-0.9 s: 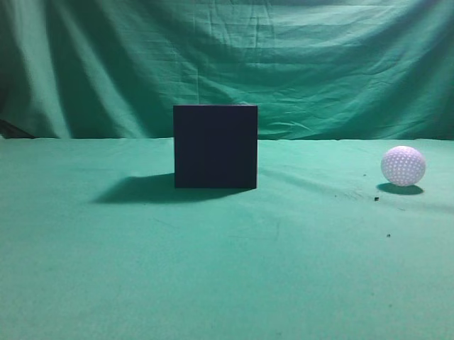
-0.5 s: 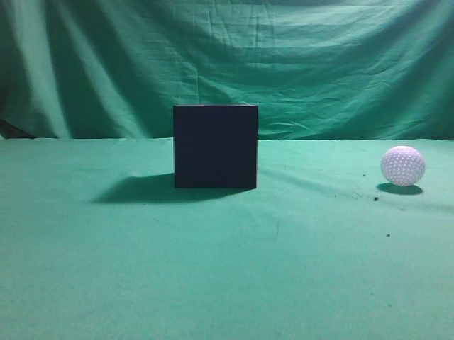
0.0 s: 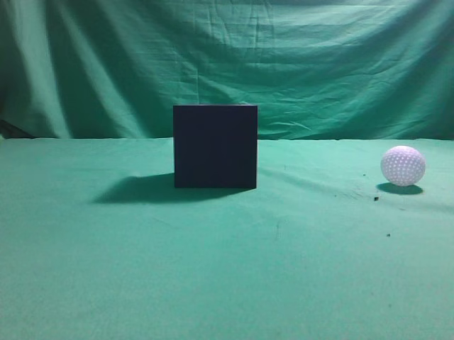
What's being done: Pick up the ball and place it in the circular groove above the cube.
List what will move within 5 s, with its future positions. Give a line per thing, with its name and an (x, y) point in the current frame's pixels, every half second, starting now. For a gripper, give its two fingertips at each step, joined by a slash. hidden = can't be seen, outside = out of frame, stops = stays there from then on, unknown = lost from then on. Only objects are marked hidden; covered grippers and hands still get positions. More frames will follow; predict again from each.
white dimpled ball: (403, 166) (403, 166) (403, 166) (403, 166) (403, 166) (404, 166) (385, 149) (302, 80) (243, 64) (222, 92) (218, 102)
robot's right gripper: outside outside outside outside (436, 102)/(441, 102) (383, 157)/(428, 151) (384, 177)/(408, 175) (319, 73)/(343, 76) (212, 75)/(236, 79) (196, 96)/(240, 100) (239, 2)/(242, 3)

